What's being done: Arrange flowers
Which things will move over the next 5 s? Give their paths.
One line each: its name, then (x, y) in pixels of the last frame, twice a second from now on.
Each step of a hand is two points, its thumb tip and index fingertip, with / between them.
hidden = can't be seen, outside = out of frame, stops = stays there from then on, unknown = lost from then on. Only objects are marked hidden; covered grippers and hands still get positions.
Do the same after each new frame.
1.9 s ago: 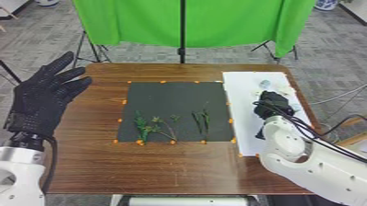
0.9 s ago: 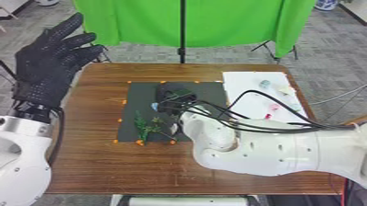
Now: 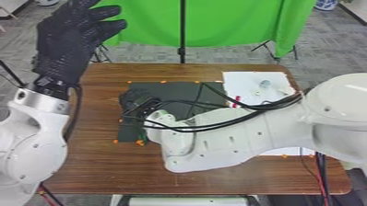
pink flower: hidden hidden hidden (275, 107) hidden (275, 107) hidden hidden hidden (199, 78) hidden
left: (93, 47)/(126, 24) (92, 41)/(125, 18) (74, 38)/(105, 15) (57, 71)/(85, 50) (44, 99)/(70, 79) (41, 111)/(66, 91) (44, 108)/(70, 89) (45, 106)/(71, 87) (46, 105)/(72, 86) (54, 90)/(82, 70) (63, 66)/(92, 45)
right: (128, 121)/(125, 113) (128, 121)/(127, 112) (123, 113)/(126, 101) (159, 98)/(166, 85) (220, 90)/(229, 77) (259, 91)/(269, 81) (267, 105)/(277, 95) (265, 109)/(273, 100) (263, 104)/(267, 98) (213, 86)/(214, 79) (158, 93)/(158, 85)

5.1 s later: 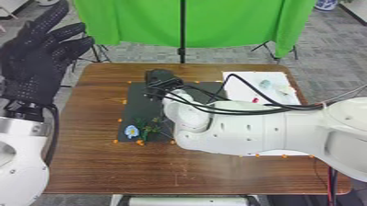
pink flower: hidden hidden (140, 98) (139, 103) (143, 116) stops
left: (64, 61)/(93, 40) (80, 54)/(111, 33) (87, 43)/(119, 21) (93, 43)/(125, 22) (67, 39)/(97, 15) (44, 66)/(73, 43) (22, 94)/(48, 72) (13, 109)/(38, 87) (17, 116)/(41, 96) (20, 119)/(45, 99) (24, 121)/(49, 102)
right: (148, 96)/(148, 88) (139, 100)/(139, 92) (140, 98)/(139, 90) (139, 104)/(137, 93) (135, 107)/(139, 95) (156, 89)/(160, 76) (177, 72)/(181, 58) (239, 74)/(249, 64) (287, 85)/(294, 80) (287, 100)/(296, 93) (286, 110)/(293, 103)

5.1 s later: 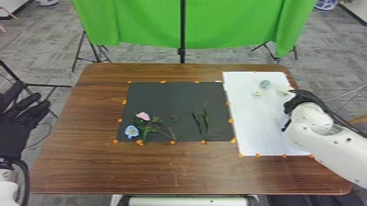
left: (25, 121)/(49, 103) (24, 121)/(49, 103) (24, 121)/(48, 102) (23, 121)/(47, 102) (31, 115)/(56, 96) (39, 108)/(64, 89) (41, 108)/(67, 89) (43, 106)/(69, 87) (45, 105)/(71, 86) (43, 108)/(69, 89) (38, 113)/(63, 94)
right: (286, 112)/(292, 105) (256, 104)/(261, 97) (226, 96)/(230, 89) (197, 88)/(198, 81) (161, 102)/(162, 93) (144, 116)/(143, 108) (150, 119)/(147, 111) (151, 120)/(147, 111) (151, 119)/(151, 110) (147, 113)/(148, 103) (146, 96)/(151, 84)

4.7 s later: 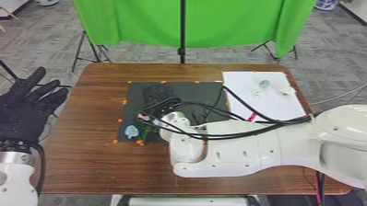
left: (42, 109)/(68, 90) (36, 116)/(60, 97) (34, 118)/(58, 100) (36, 117)/(61, 98) (38, 115)/(63, 96) (39, 114)/(64, 95) (39, 114)/(64, 95) (41, 111)/(67, 92) (44, 106)/(70, 86) stops
right: (145, 110)/(146, 100) (147, 86)/(155, 74) (239, 70)/(249, 60) (244, 81)/(251, 71) (249, 91)/(254, 82) (254, 99)/(256, 91) (243, 91)/(244, 83) (200, 82)/(202, 74) (166, 91)/(166, 82) (166, 98)/(165, 90) (166, 106)/(164, 97)

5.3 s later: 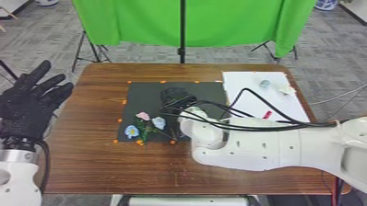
large ruffled white flower: (285, 90) hidden hidden hidden (285, 90) (285, 90) hidden (268, 87) (228, 80) (204, 95) (199, 102)
left: (46, 105)/(73, 85) (45, 109)/(71, 89) (43, 112)/(68, 94) (41, 116)/(66, 98) (45, 116)/(71, 98) (46, 116)/(72, 98) (47, 116)/(73, 98) (46, 116)/(72, 98) (46, 116)/(72, 97) stops
right: (166, 110)/(164, 102) (192, 98)/(195, 90) (219, 86)/(225, 77) (245, 74)/(256, 65) (277, 91)/(286, 82) (282, 101)/(287, 92) (278, 100)/(282, 91) (269, 94)/(272, 86) (229, 85)/(231, 77) (206, 99)/(206, 91) (201, 106)/(201, 97)

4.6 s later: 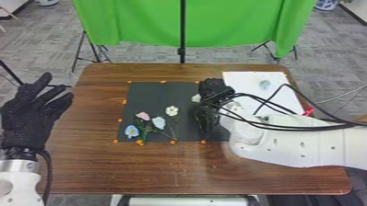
right: (202, 104)/(202, 95) (201, 106)/(200, 97) (202, 105)/(203, 95) (208, 97)/(210, 85) (210, 104)/(213, 92) (219, 99)/(221, 86) (250, 85)/(251, 77) (260, 88)/(261, 81) (263, 94)/(264, 86) (263, 94)/(264, 86) (243, 92)/(244, 84)

